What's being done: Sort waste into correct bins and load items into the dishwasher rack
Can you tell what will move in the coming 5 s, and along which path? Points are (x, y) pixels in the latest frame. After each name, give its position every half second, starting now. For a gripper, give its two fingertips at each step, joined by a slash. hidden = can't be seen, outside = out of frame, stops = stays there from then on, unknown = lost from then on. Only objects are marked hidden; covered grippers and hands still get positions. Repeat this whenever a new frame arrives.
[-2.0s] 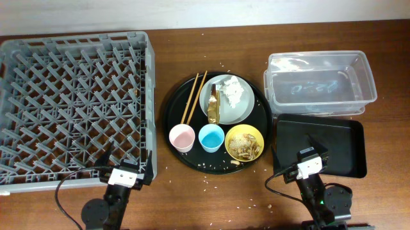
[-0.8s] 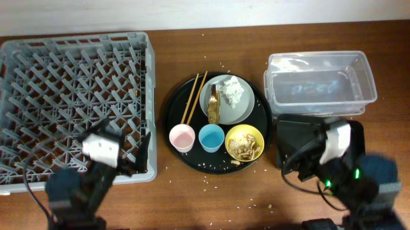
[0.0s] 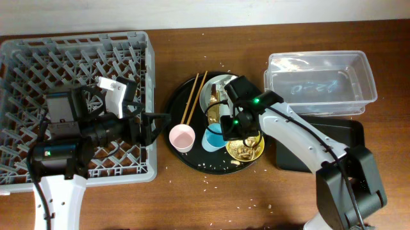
blue cup: (214, 137) (212, 130) (206, 123) (184, 118) (162, 114) (132, 119) (90, 139) (49, 160) hidden hidden hidden
robot's left gripper: (145, 106)/(170, 117) (191, 107)/(189, 117) (203, 121)/(200, 137) (203, 118)/(201, 137) (203, 114)/(203, 127) (76, 151)/(91, 138) (52, 175)/(59, 157) (50, 168)/(56, 149) (61, 179)/(68, 155) (54, 142)/(69, 114) (107, 119)/(137, 113)
robot's right gripper: (227, 135)/(227, 135) (230, 122)/(230, 122) (222, 110)/(222, 110) (218, 103)/(218, 103) (216, 102)/(219, 93) (248, 110)/(271, 111) (250, 114)/(274, 116) (250, 115)/(274, 117) (251, 117)/(276, 119) (244, 121)/(265, 120) (190, 139)/(195, 138)

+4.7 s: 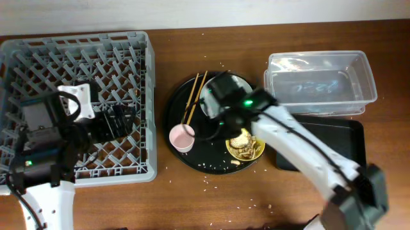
pink cup: (182, 138) (193, 135) (199, 132) (200, 127) (174, 130) (108, 148) (94, 150) hidden hidden hidden hidden
yellow bowl: (245, 142) (245, 142) (245, 142) (245, 142) (245, 142) (245, 142) (249, 141) (270, 136) (289, 131) (295, 127) (281, 132)
food scraps: (244, 146) (244, 146) (244, 146) (244, 146) (244, 146) (244, 146) (249, 145) (275, 141) (296, 140) (300, 153) (299, 150)
robot's left gripper: (101, 117)/(132, 109) (128, 107)/(151, 104) (206, 128)/(202, 144) (206, 130)/(204, 141) (159, 125)/(175, 125) (90, 160)/(107, 147) (76, 147)/(106, 126) (139, 109)/(172, 121) (135, 108)/(168, 119) stops
robot's right gripper: (201, 136)/(219, 132) (208, 132)/(208, 132) (206, 124)/(206, 124) (212, 122)/(212, 122) (244, 113)/(260, 107) (239, 130)/(266, 128) (240, 128)/(267, 127) (222, 150)/(225, 150) (271, 131)/(271, 131) (288, 123)/(288, 123) (288, 125)/(288, 125)

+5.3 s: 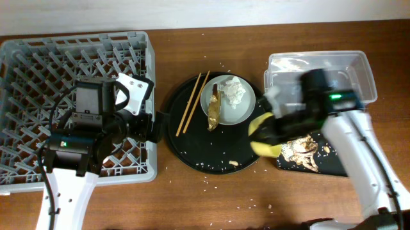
yellow bowl: (265, 135) (236, 141) (236, 141) (236, 141) (236, 141) (236, 141) (237, 143) stops
crumpled white napkin: (233, 91) (234, 93) (261, 53) hidden (292, 92) hidden (292, 92) stops
gold wrapper: (213, 108) (213, 107) (213, 107) (213, 107) (215, 106) (227, 105) (279, 92) (300, 86) stops
robot's left gripper: (135, 105)/(168, 117) (135, 105)/(168, 116) (135, 107)/(168, 118) (135, 107)/(168, 118) (135, 107)/(168, 118) (135, 107)/(168, 119) (135, 107)/(168, 118) (135, 107)/(168, 118) (135, 107)/(168, 118) (135, 107)/(168, 118) (180, 87)/(202, 95)
robot's right gripper: (253, 138)/(253, 138) (221, 91)/(244, 90) (268, 70)/(268, 71) (209, 106)/(228, 103) (245, 69)/(245, 69) (216, 97)/(238, 91) (248, 76)/(248, 76) (244, 82)/(280, 76) (298, 138)/(333, 142) (293, 135)/(324, 139) (293, 135)/(324, 139)

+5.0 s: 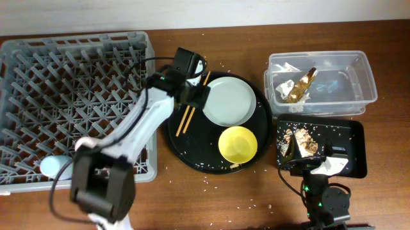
yellow bowl: (238, 144) (238, 144) (238, 144) (238, 144) (239, 144) (239, 144) (235, 145) (84, 79) (90, 86) hidden hidden
wooden chopstick: (189, 105) (153, 94) (137, 93) (138, 99) (139, 104) stops
wooden chopstick: (197, 102) (197, 102) (186, 102) (167, 103) (147, 103) (142, 103) (142, 103) (142, 103) (142, 103) hidden hidden
grey plate: (228, 101) (228, 101) (228, 101) (229, 101) (229, 101) (229, 101) (229, 101) (229, 101) (229, 101) (229, 101) (232, 112)
robot's left gripper: (180, 87)/(205, 96) (184, 103)/(184, 103) (141, 87)/(153, 86) (193, 112)/(193, 112) (136, 103)/(136, 103) (205, 104)/(219, 109) (225, 145)/(225, 145) (69, 75)/(69, 75) (78, 95)/(78, 95) (109, 115)/(130, 115) (197, 99)/(218, 104)

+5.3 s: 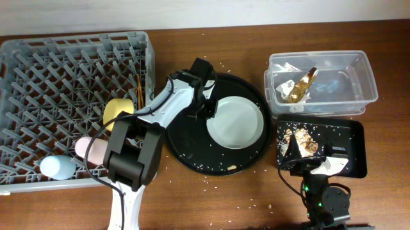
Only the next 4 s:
grey plate: (234, 122) (108, 64) (82, 91) stops
robot's left gripper: (211, 115)/(211, 115) (58, 62)/(58, 62) (44, 83)/(64, 84) (64, 112)/(109, 105) (67, 124)/(114, 122) (101, 147)/(137, 146) stops

